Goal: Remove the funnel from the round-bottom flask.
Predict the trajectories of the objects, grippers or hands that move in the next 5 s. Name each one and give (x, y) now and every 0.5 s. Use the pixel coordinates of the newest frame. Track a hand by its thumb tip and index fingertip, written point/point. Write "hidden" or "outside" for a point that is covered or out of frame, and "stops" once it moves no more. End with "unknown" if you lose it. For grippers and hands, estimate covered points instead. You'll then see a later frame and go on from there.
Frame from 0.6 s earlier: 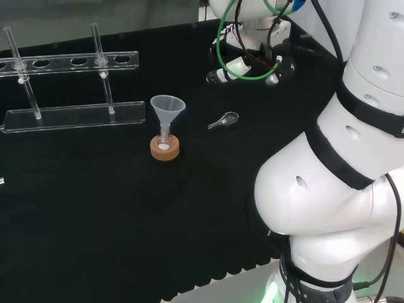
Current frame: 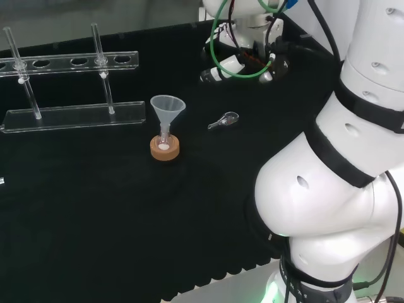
robot hand: (202, 77)/(205, 50) (189, 83)/(189, 53) (178, 88)/(175, 57) (172, 90)/(172, 63) (166, 94)/(168, 70) (161, 104)/(165, 78) (157, 113)/(162, 86) (156, 112)/(161, 84) (154, 110)/(160, 81) (152, 115)/(157, 86) (152, 119)/(156, 91)

